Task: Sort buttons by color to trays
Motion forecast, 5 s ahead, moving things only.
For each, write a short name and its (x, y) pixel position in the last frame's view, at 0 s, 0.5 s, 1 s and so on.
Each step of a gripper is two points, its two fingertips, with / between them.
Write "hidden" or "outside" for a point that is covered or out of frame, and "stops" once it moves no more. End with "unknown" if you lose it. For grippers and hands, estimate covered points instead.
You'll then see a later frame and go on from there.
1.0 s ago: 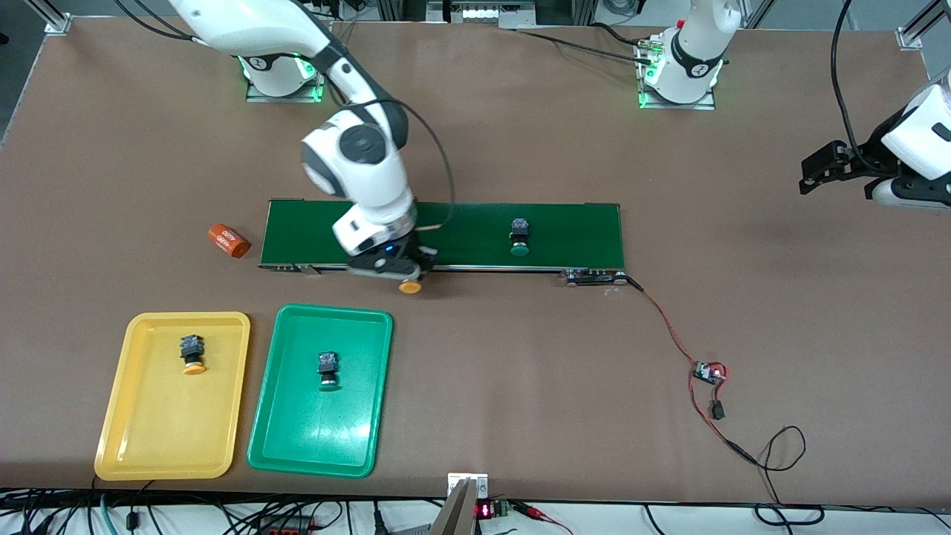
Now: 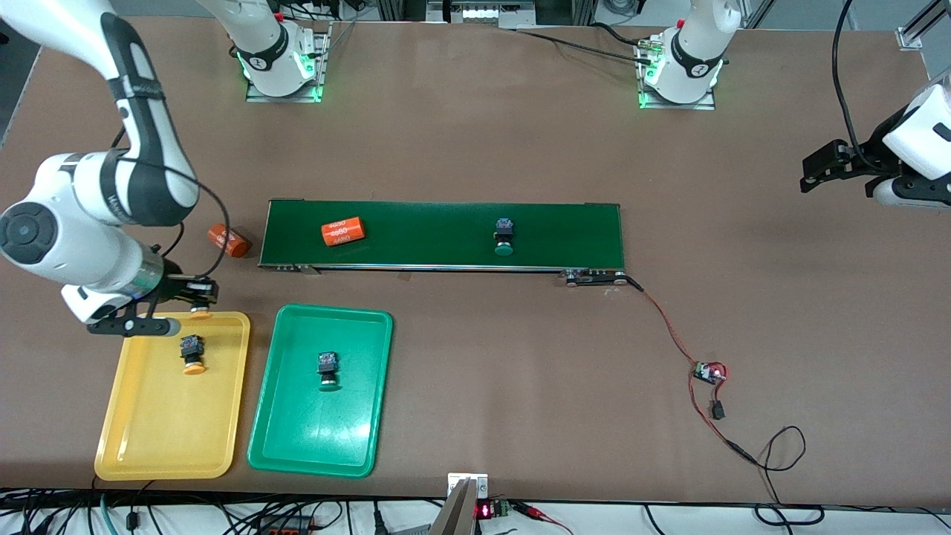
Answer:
yellow push button: (199, 296) (197, 323) (195, 350) (211, 351) (221, 354) stops
green push button: (504, 236) (496, 236) (487, 236) (480, 236) (473, 236) (464, 236) (455, 235) (446, 235) (437, 235) (430, 235) (422, 235)
orange cylinder: (342, 230) (334, 230) (327, 230) (318, 230) (311, 230) (303, 230) (296, 230) (284, 230) (277, 230) (268, 231) (252, 236)
robot's right gripper: (194, 299)/(213, 300) (172, 329)/(190, 328) (182, 349)/(200, 348) (201, 353)/(219, 352) (190, 355)/(229, 353) (188, 339)/(233, 335) (264, 284)/(307, 280) (339, 237)/(381, 242) (362, 226)/(403, 230) (382, 219)/(423, 220) (393, 222)/(432, 223)

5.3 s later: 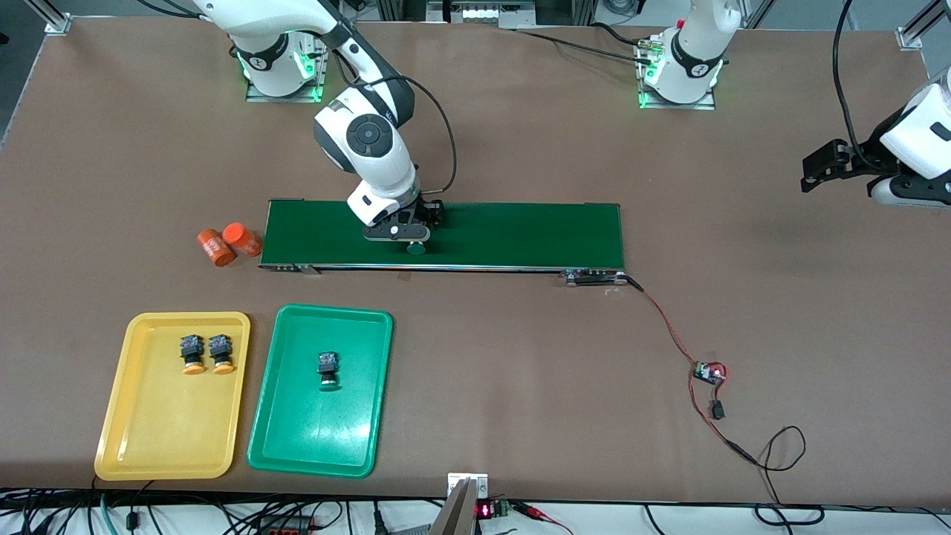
green push button: (418, 235) (402, 244) (360, 292) (360, 326) (360, 360) stops
orange cylinder: (215, 247) (189, 266) (172, 278) (167, 281) (162, 284) hidden hidden hidden (172, 278) stops
orange cylinder: (242, 239) (239, 270) (238, 278) stops
robot's right gripper: (398, 225)/(432, 226) (393, 242)/(410, 242) (341, 291)/(360, 291) (345, 345)/(364, 345) (340, 358)/(365, 358) (322, 360)/(365, 360) (212, 313)/(264, 320) (112, 236)/(166, 245) (58, 181)/(115, 191) (52, 180)/(110, 187) (61, 166)/(118, 173)

